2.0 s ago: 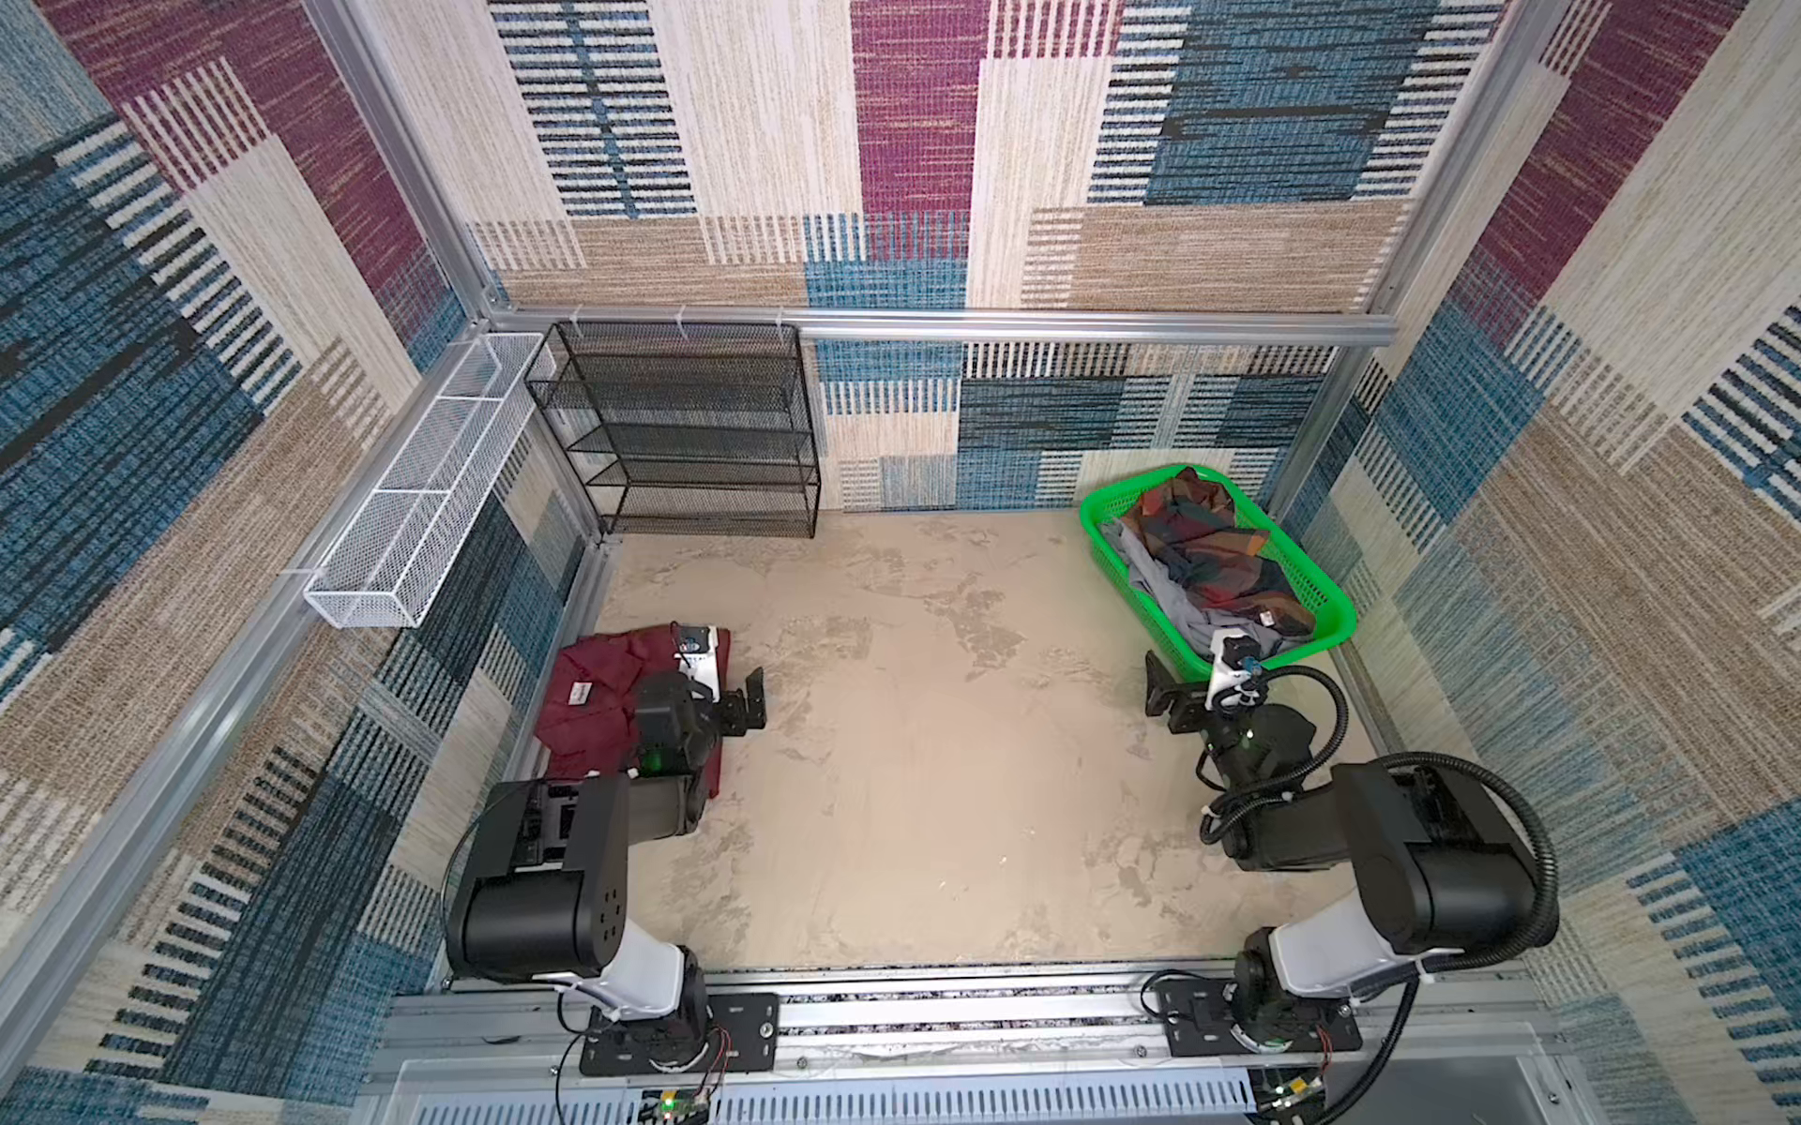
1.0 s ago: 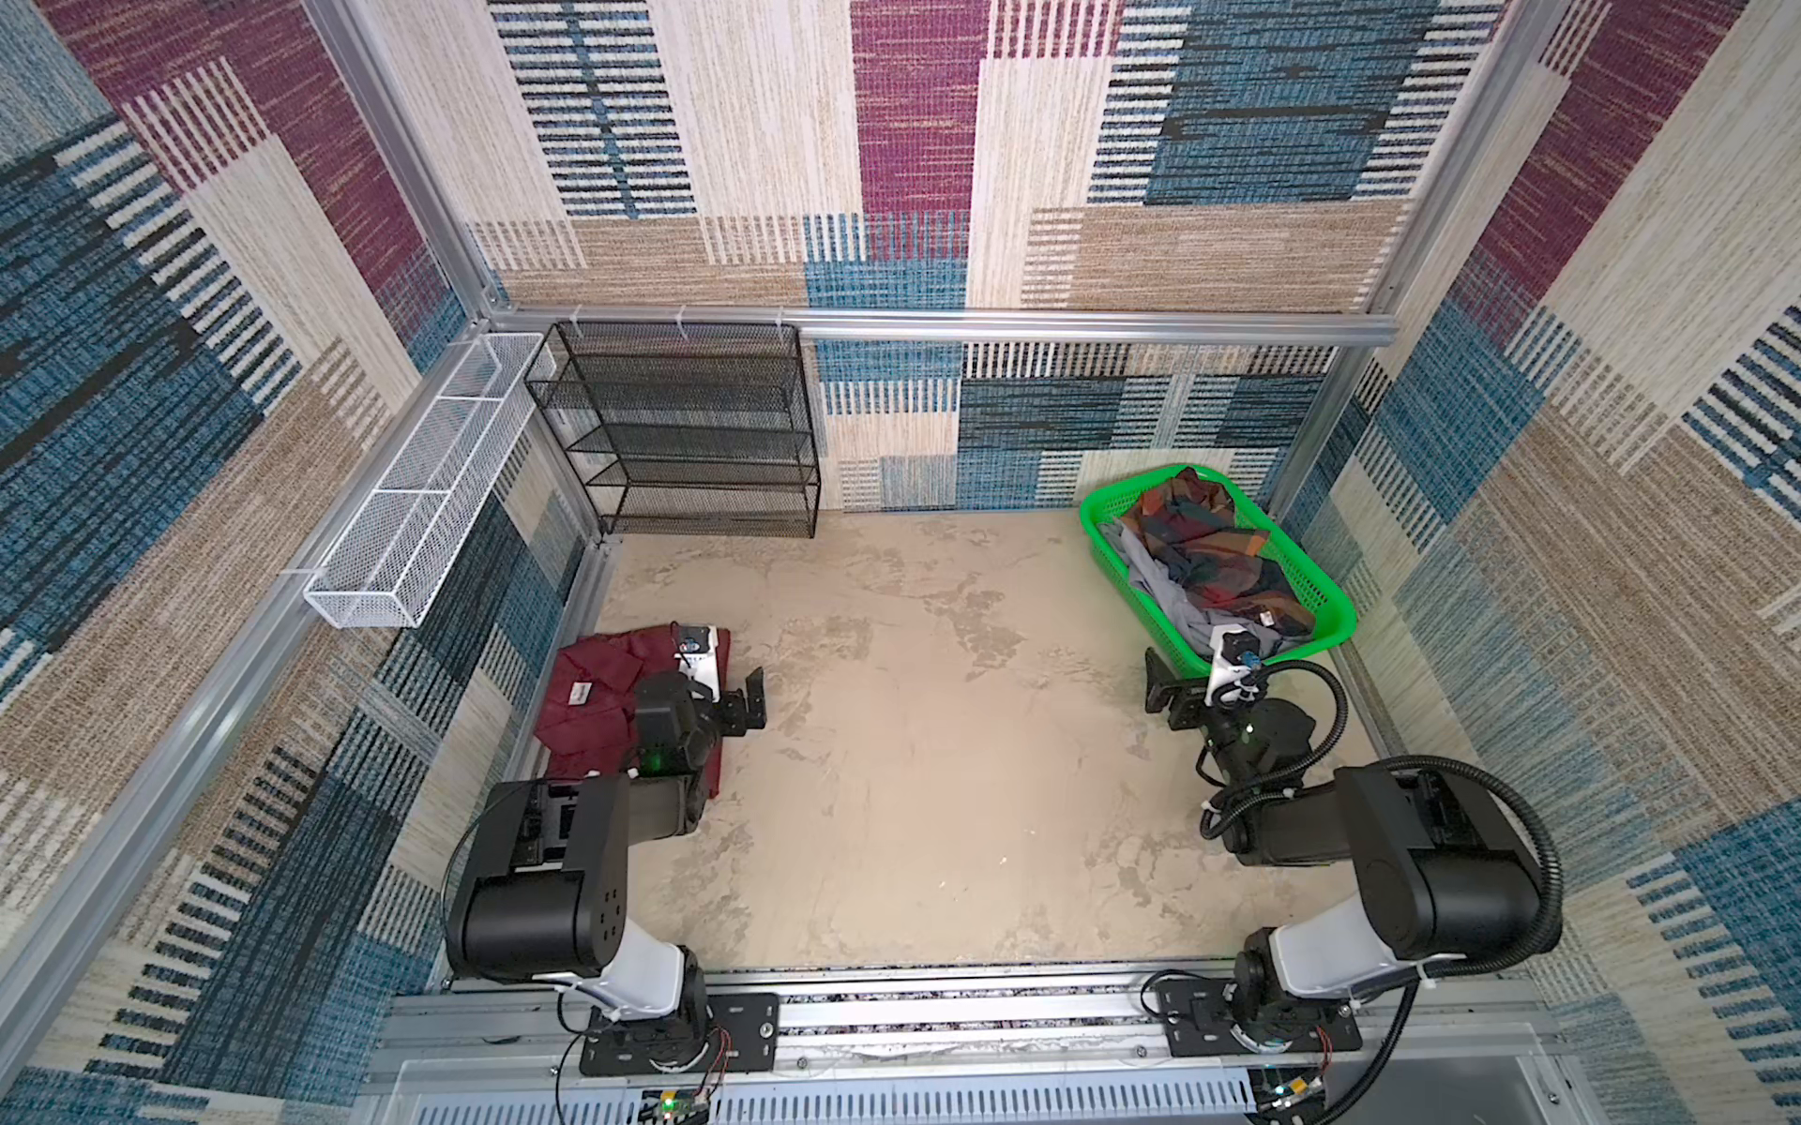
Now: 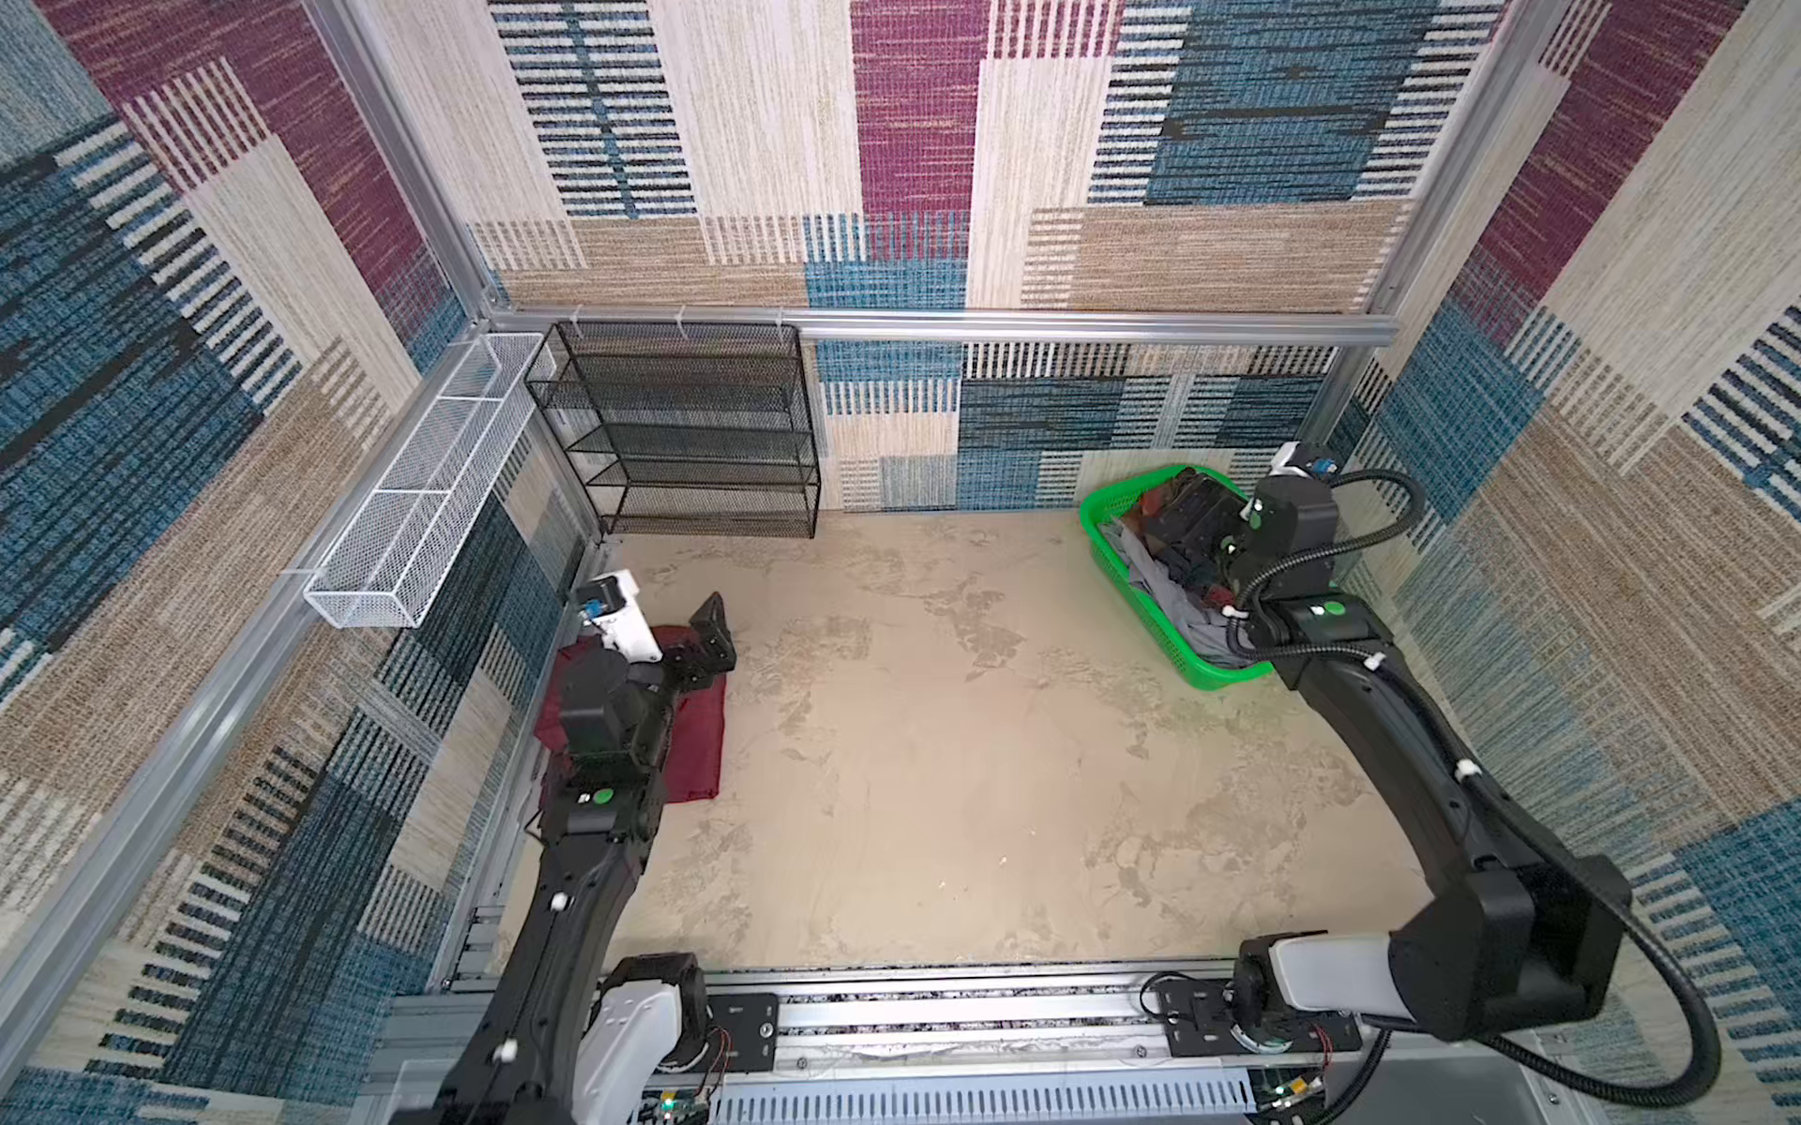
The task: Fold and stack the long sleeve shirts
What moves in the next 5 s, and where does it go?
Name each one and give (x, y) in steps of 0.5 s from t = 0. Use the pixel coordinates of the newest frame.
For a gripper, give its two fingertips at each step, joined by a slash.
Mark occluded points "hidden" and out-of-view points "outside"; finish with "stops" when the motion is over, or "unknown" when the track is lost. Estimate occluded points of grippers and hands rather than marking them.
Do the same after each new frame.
multicolour plaid long sleeve shirt: (1216, 554) (1216, 554) (1216, 554) (1180, 531) (1136, 502) (1092, 472) (870, 619) (830, 709) (841, 717) stops
green plastic basket: (1216, 574) (1216, 574) (1216, 574) (1194, 584) (1167, 597) (1140, 610) (1149, 599) (1148, 593) (1161, 590) (1194, 581) (1226, 573)
grey shirt: (1196, 599) (1196, 599) (1196, 599) (1183, 612) (1167, 628) (1151, 644) hidden (1159, 633) (1159, 633) hidden hidden
robot's left gripper: (642, 615)/(715, 597) (668, 676)/(729, 641) (703, 714)/(768, 684) (710, 716)/(775, 689) (733, 707)/(794, 687) (739, 698)/(797, 691) (736, 660)/(795, 685) (708, 696)/(777, 701) stops
robot's right gripper: (1186, 481)/(1248, 520) (1172, 516)/(1235, 547) (1194, 566)/(1229, 583) (1188, 564)/(1190, 565) (1202, 482)/(1205, 483) (1152, 416)/(1155, 416) (943, 488)/(946, 486) (922, 649)/(971, 643) (1002, 625)/(1056, 636) (1043, 572)/(1096, 591) (1045, 526)/(1095, 546)

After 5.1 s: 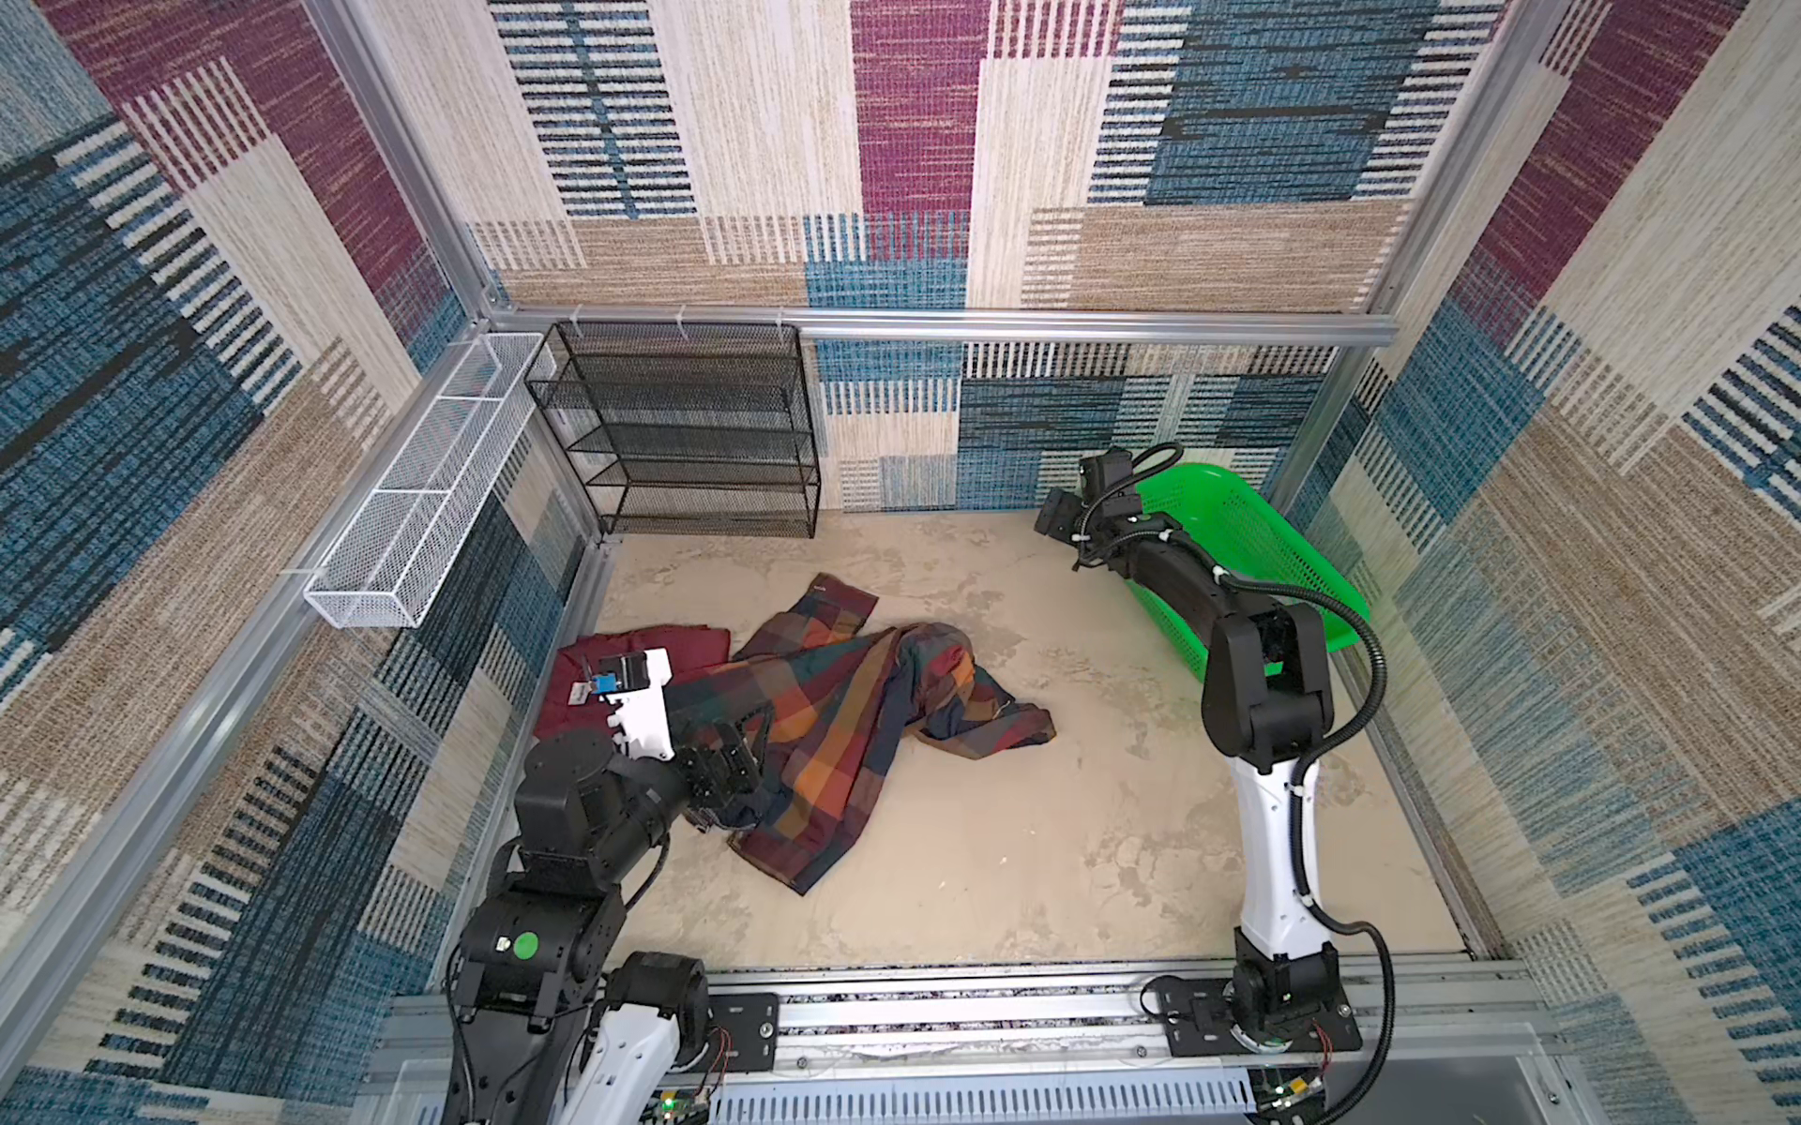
multicolour plaid long sleeve shirt: (841, 717) (841, 717) (841, 717) (830, 723) (830, 723) (830, 722) (825, 715) (805, 698) (807, 713) (821, 712) (844, 705)
robot's left gripper: (702, 710)/(770, 705) (701, 713)/(769, 706) (758, 804)/(808, 774) (761, 893)/(814, 864) (753, 887)/(792, 865) (783, 818)/(785, 817) (761, 619)/(763, 619) (793, 469)/(795, 468) (851, 497)/(853, 496) (838, 504)/(840, 503) (738, 588)/(787, 580)
robot's right gripper: (1050, 509)/(1100, 530) (1040, 491)/(1093, 512) (973, 672)/(1030, 665) (952, 738)/(1009, 713) (944, 738)/(1001, 707) (941, 734)/(998, 700) (921, 732)/(972, 685) (914, 684)/(974, 633) (837, 643)/(899, 579) (823, 571)/(844, 562) (1007, 499)/(1009, 499)

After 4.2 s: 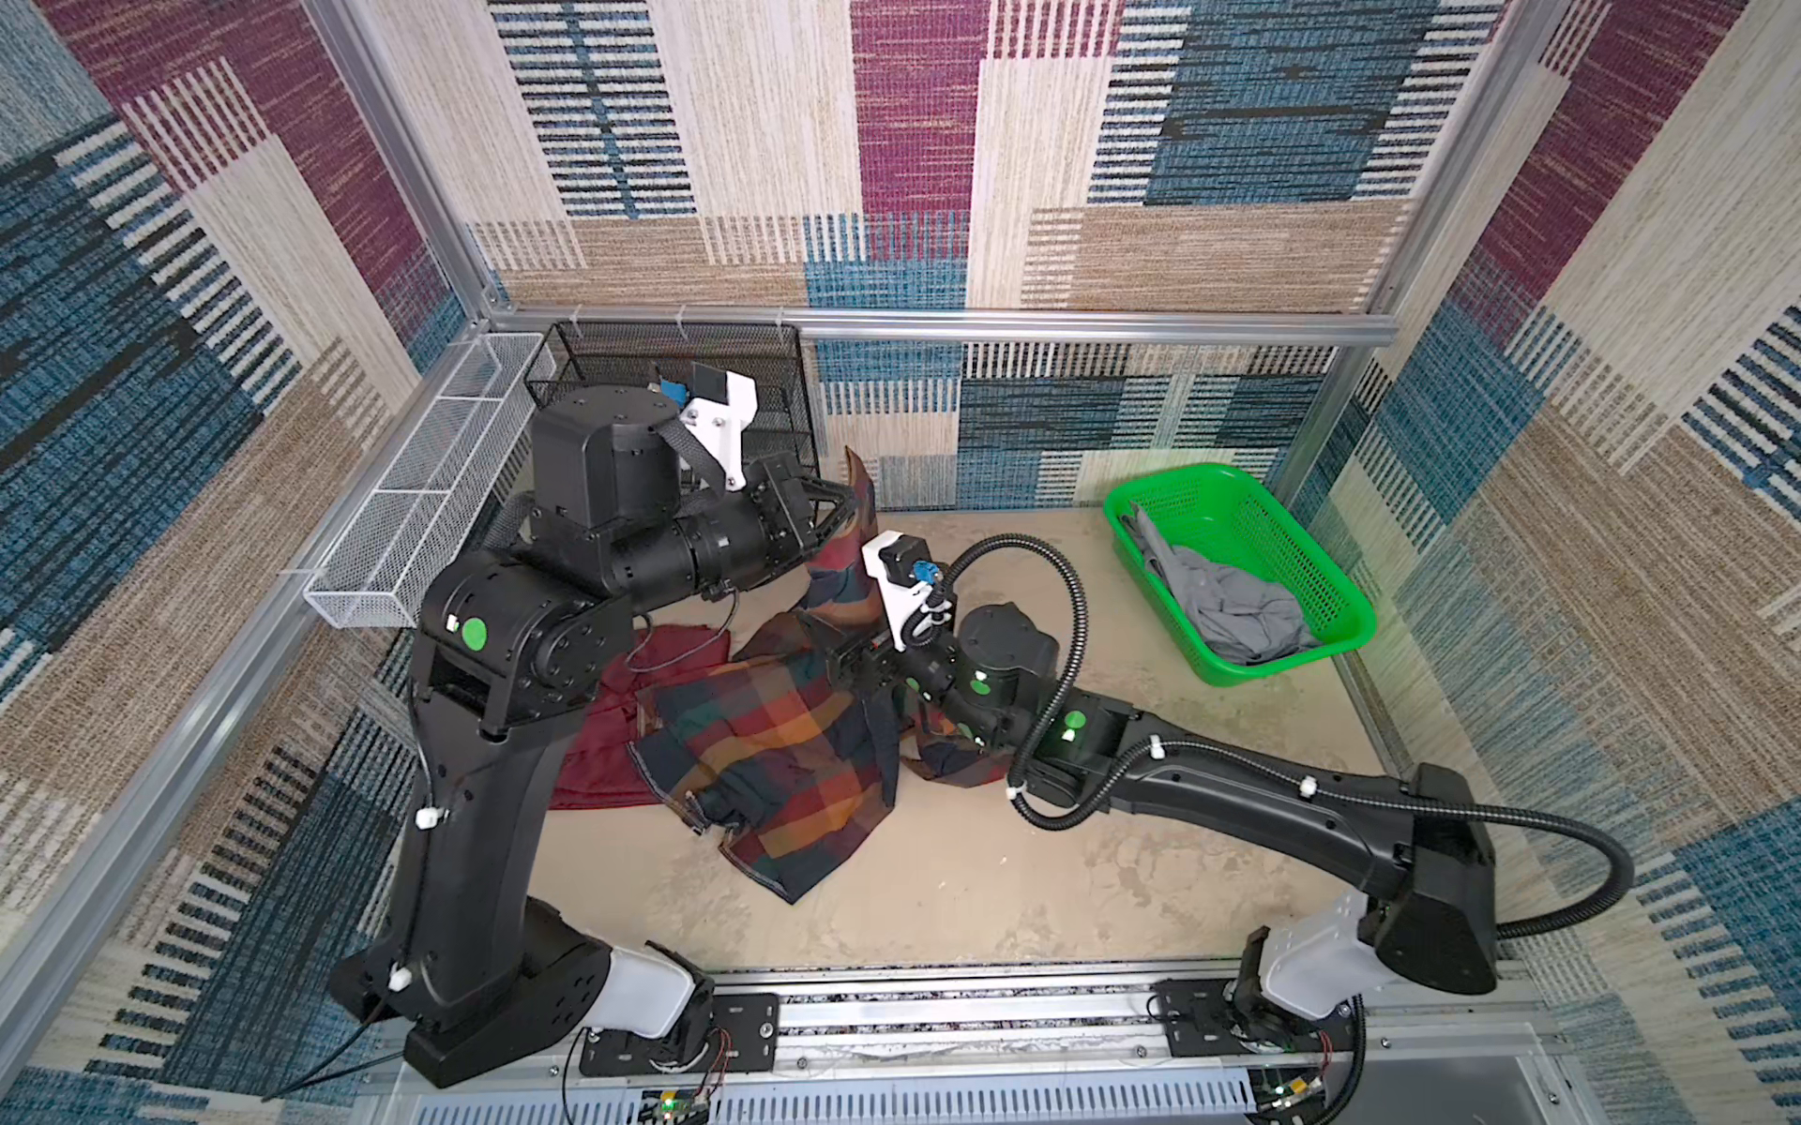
multicolour plaid long sleeve shirt: (808, 717) (830, 709) (853, 701) (876, 693) (881, 692) (885, 692) (1003, 654) (1121, 638) (1108, 712) (998, 654) (976, 493)
robot's left gripper: (855, 499)/(857, 498) (816, 507)/(818, 506) (736, 664)/(788, 666) (828, 816)/(874, 837) (898, 833)/(957, 864) (913, 831)/(944, 846) (858, 775)/(860, 777) (743, 639)/(746, 640) (752, 614)/(755, 617) (783, 478)/(786, 480) (843, 259)/(846, 260)
robot's right gripper: (801, 612)/(875, 560) (858, 550)/(858, 549) (1068, 442)/(1069, 442) (1056, 446)/(1057, 446) (1053, 452)/(1054, 452) (1069, 450)/(1070, 450) (1186, 411)/(1187, 411) (1681, 279)/(1682, 279) (1691, 309)/(1691, 309) (1172, 294)/(1174, 293) (1242, 155)/(1243, 155)

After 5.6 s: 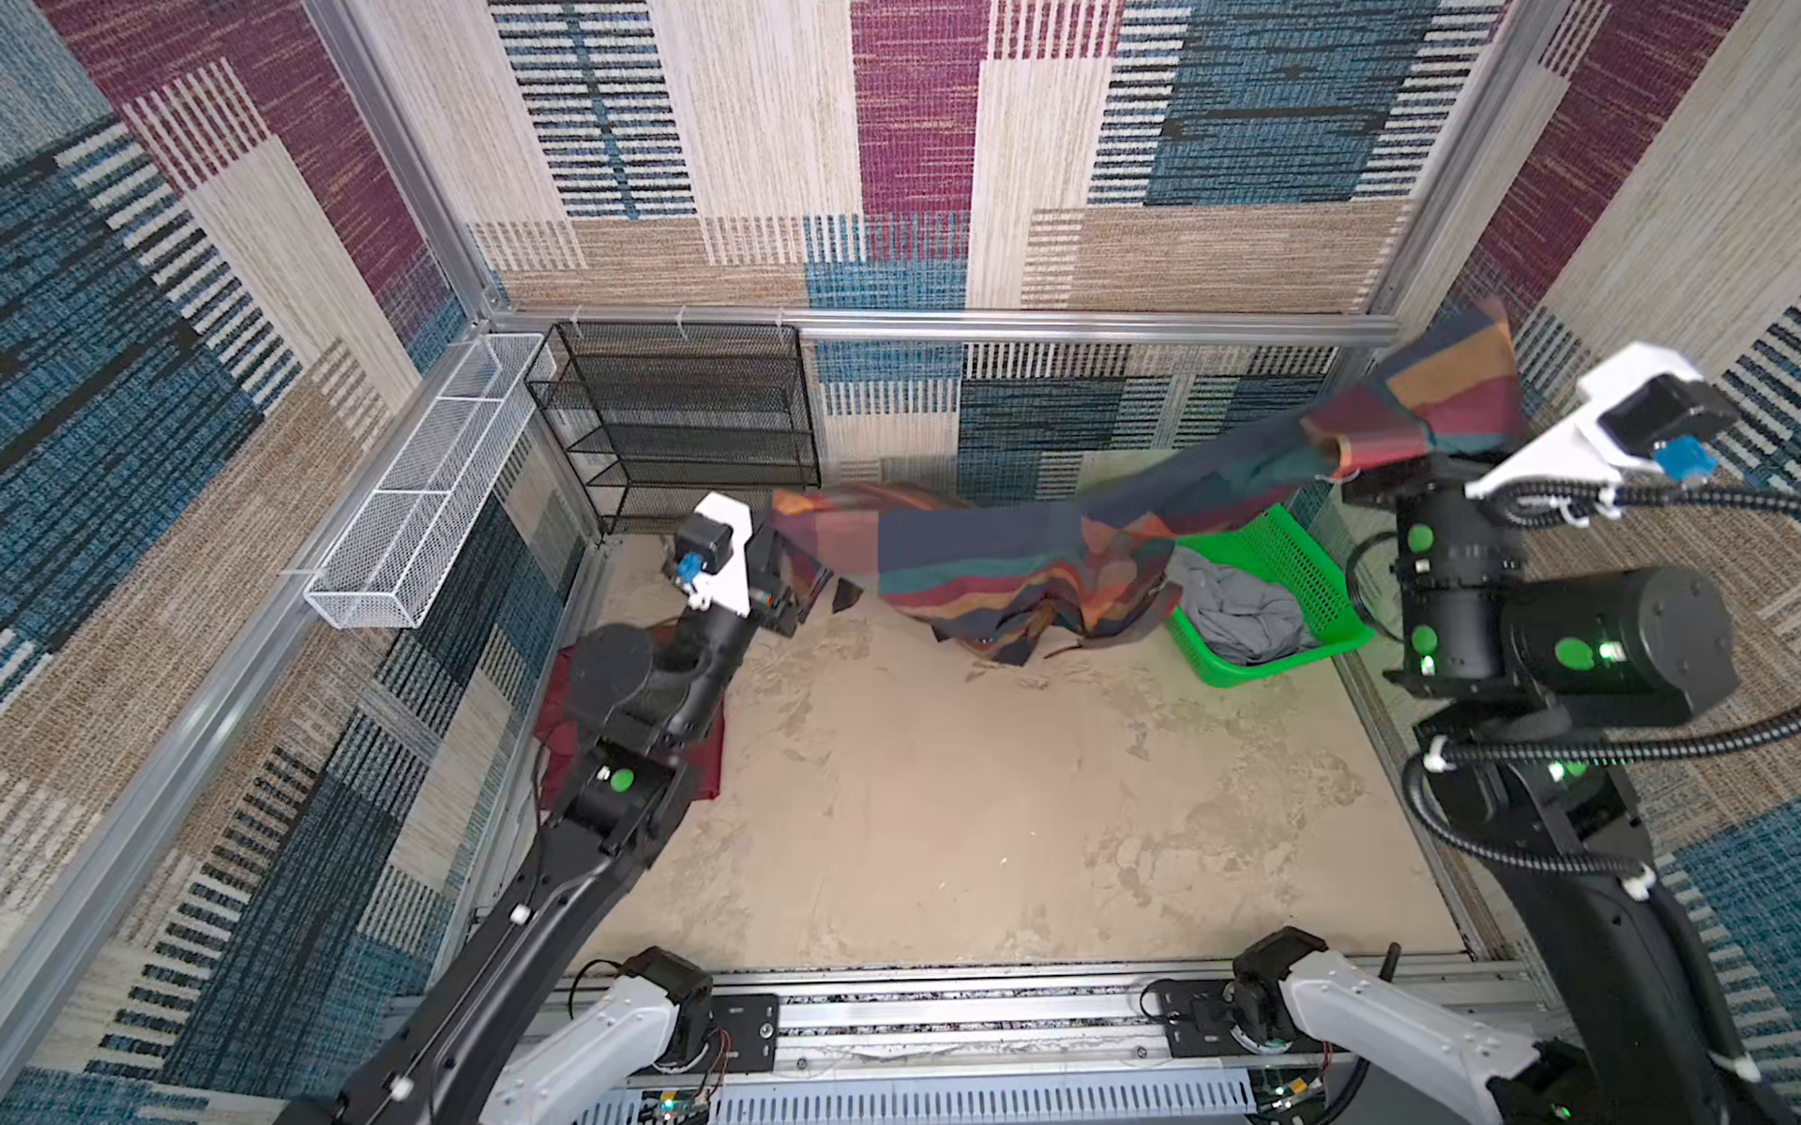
multicolour plaid long sleeve shirt: (1075, 543) (1017, 704) (973, 750) (958, 781) (978, 803) (979, 830) stops
robot's left gripper: (783, 499)/(785, 500) (782, 698)/(790, 701) (674, 738)/(720, 741) (705, 706)/(754, 719) (781, 729)/(825, 737) (832, 791)/(870, 795) (854, 785)/(888, 783) (808, 743)/(843, 735) (789, 672)/(831, 662) (804, 663)/(845, 657) (821, 655)/(830, 655)
robot's right gripper: (1436, 338)/(1438, 338) (1297, 608)/(1298, 608) (1236, 708)/(1265, 716) (1255, 729)/(1293, 718) (1275, 750)/(1304, 722) (1186, 780)/(1244, 789) (1155, 778)/(1216, 790) (1055, 646)/(1117, 658) (998, 574)/(1052, 579) (1004, 591)/(1049, 595) (1007, 603)/(1037, 606)

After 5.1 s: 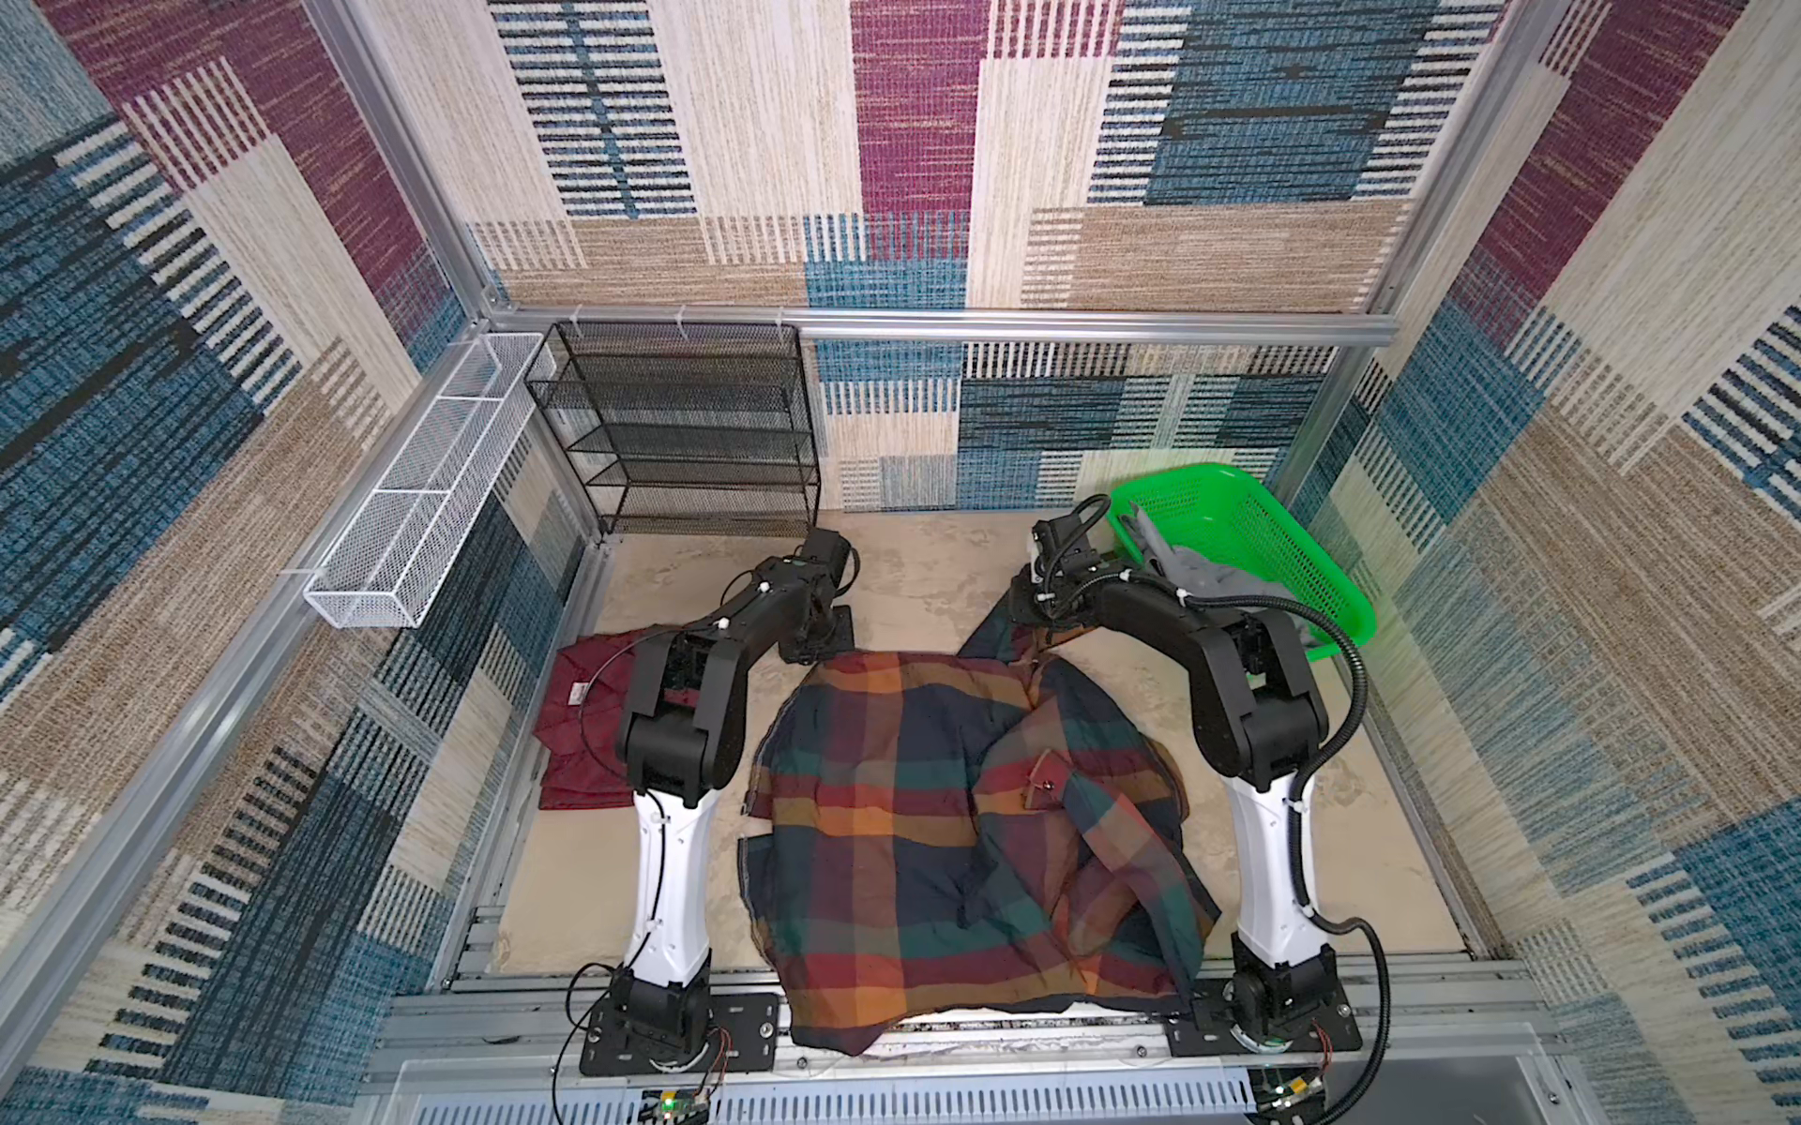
multicolour plaid long sleeve shirt: (971, 824) (957, 798) (937, 728) (929, 734) (922, 739) stops
robot's left gripper: (824, 653)/(825, 653) (794, 635)/(796, 635) (735, 601)/(737, 601) (725, 588)/(739, 584) (740, 654)/(763, 643) (796, 838)/(811, 830) (774, 887)/(789, 879) (773, 924)/(788, 915) (783, 965)/(803, 953) (770, 975)/(794, 963) (770, 976)/(794, 964)
robot's right gripper: (1010, 605)/(1034, 607) (1008, 581)/(1009, 581) (1031, 459)/(1033, 460) (1062, 555)/(1112, 567) (1017, 720)/(1073, 711) (1059, 733)/(1060, 733) (1113, 767)/(1122, 767) (1123, 775)/(1160, 786) (1094, 800)/(1146, 812) (1089, 820)/(1137, 830) (1091, 827)/(1135, 836)

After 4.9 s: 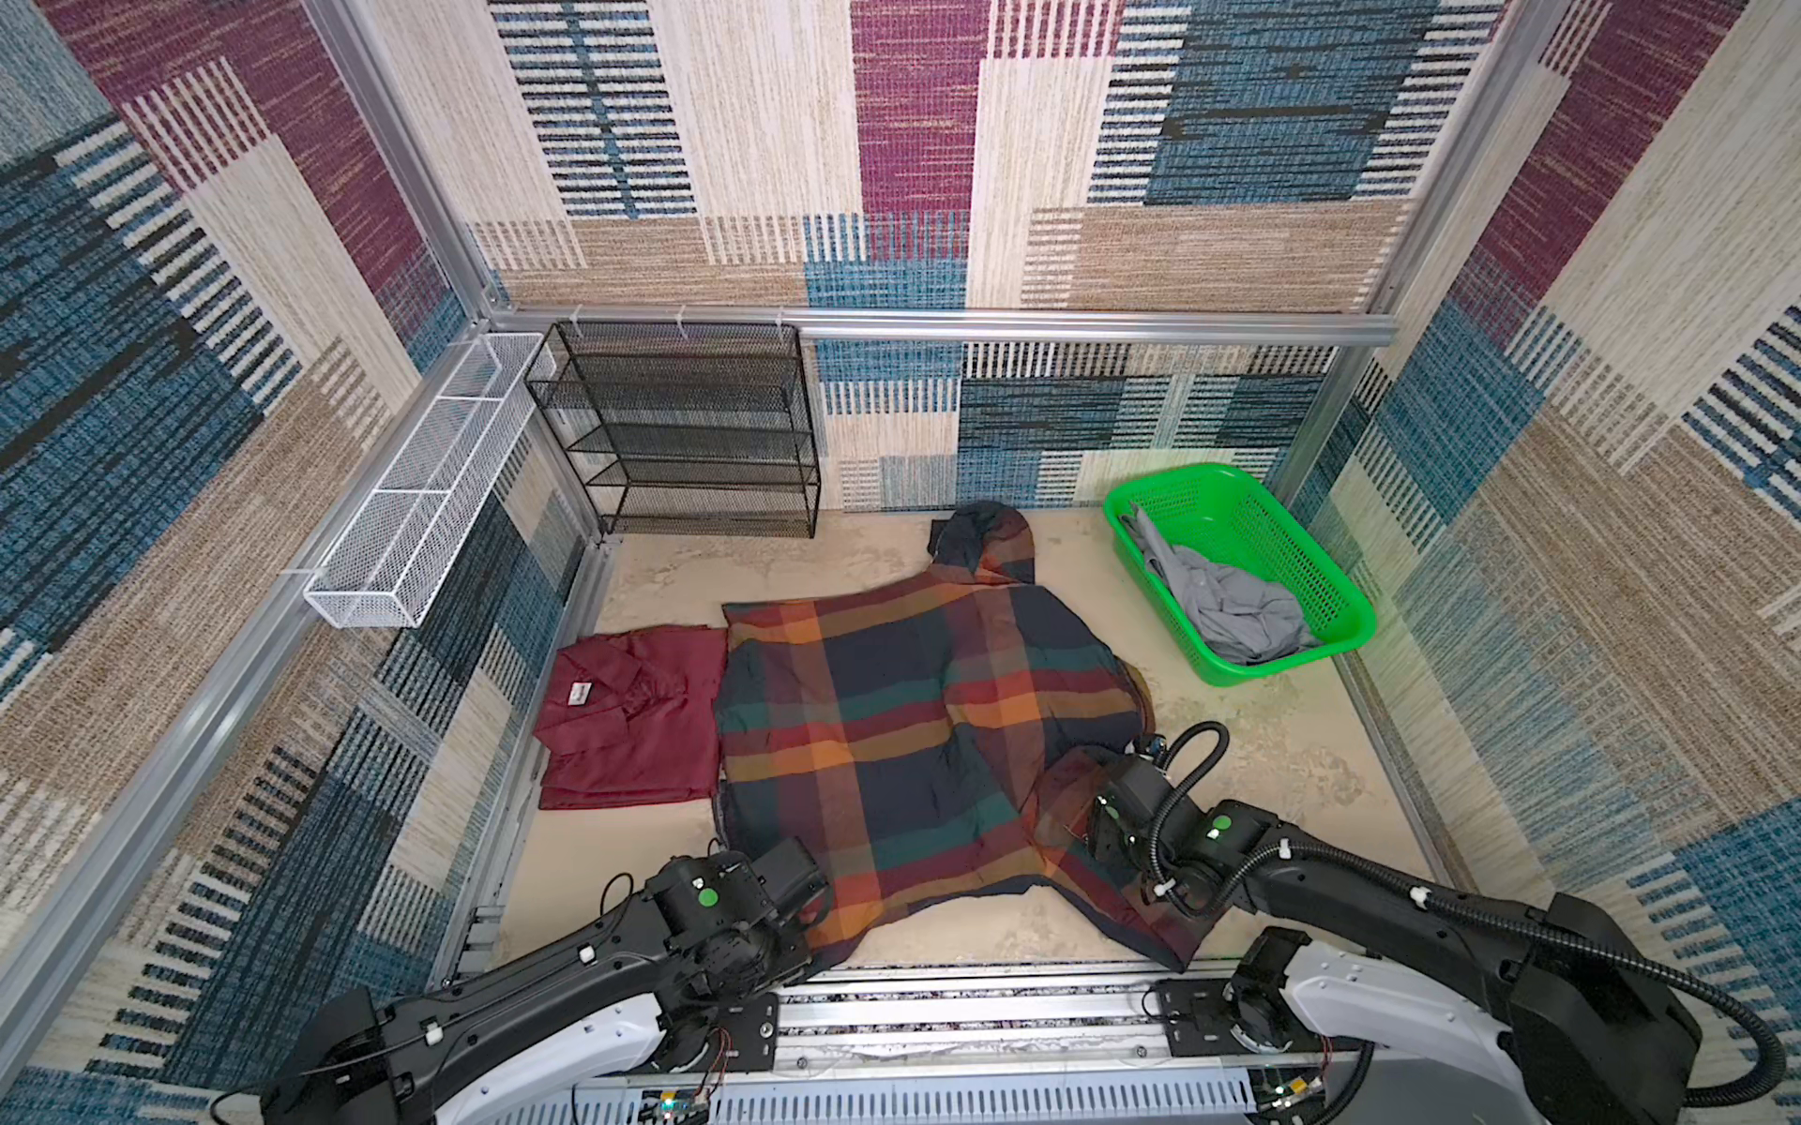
multicolour plaid long sleeve shirt: (931, 748) (931, 747) (932, 739) (934, 706) (937, 673) (933, 687) (927, 713) stops
robot's left gripper: (769, 979)/(792, 967) (791, 961)/(792, 961) (786, 920)/(787, 919) (749, 842)/(751, 841) (694, 810)/(696, 809) (682, 854)/(684, 854) (688, 900)/(690, 899) (722, 913)/(724, 912) (749, 880)/(751, 879) (734, 854)/(736, 853) (720, 848)/(736, 835)
robot's right gripper: (1090, 825)/(1134, 834) (1097, 828)/(1125, 833) (1107, 814)/(1109, 814) (1140, 666)/(1140, 666) (1347, 503)/(1348, 503) (1386, 522)/(1387, 522) (1276, 582)/(1278, 582) (1208, 547)/(1209, 547) (1154, 516)/(1155, 516) (1116, 477)/(1117, 477) (1079, 454)/(1080, 454)

